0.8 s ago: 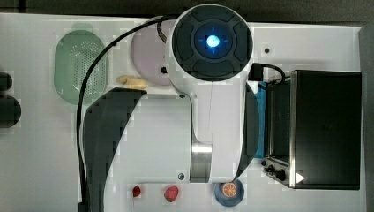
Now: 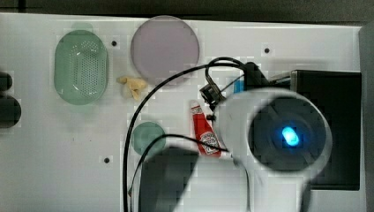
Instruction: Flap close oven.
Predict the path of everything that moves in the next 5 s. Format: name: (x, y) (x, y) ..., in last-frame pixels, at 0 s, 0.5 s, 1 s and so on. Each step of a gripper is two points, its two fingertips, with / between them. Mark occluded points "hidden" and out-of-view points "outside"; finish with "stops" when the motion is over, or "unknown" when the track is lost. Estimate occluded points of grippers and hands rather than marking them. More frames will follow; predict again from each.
blue oven door with black handle: (249, 119) (249, 119) (249, 119) (249, 119) (249, 119) (249, 119) (249, 119) (252, 120) (259, 120) (274, 121) (280, 121)
gripper: (235, 132)/(212, 99) (209, 118)/(189, 98) (228, 110)/(207, 99) (240, 89)/(219, 85) (240, 94)/(224, 98) (235, 88)/(222, 92) (239, 89)/(231, 90) (240, 91)/(234, 92) (249, 88)/(241, 88) (284, 82)/(273, 80) (288, 82)/(263, 82)

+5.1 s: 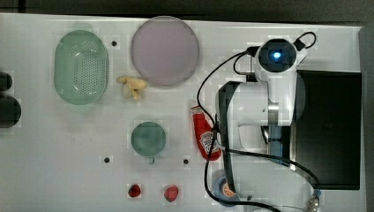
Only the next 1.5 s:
gripper: (285, 81)/(257, 82) (247, 90)/(217, 83) (211, 94)/(178, 70) (218, 121)/(188, 87)

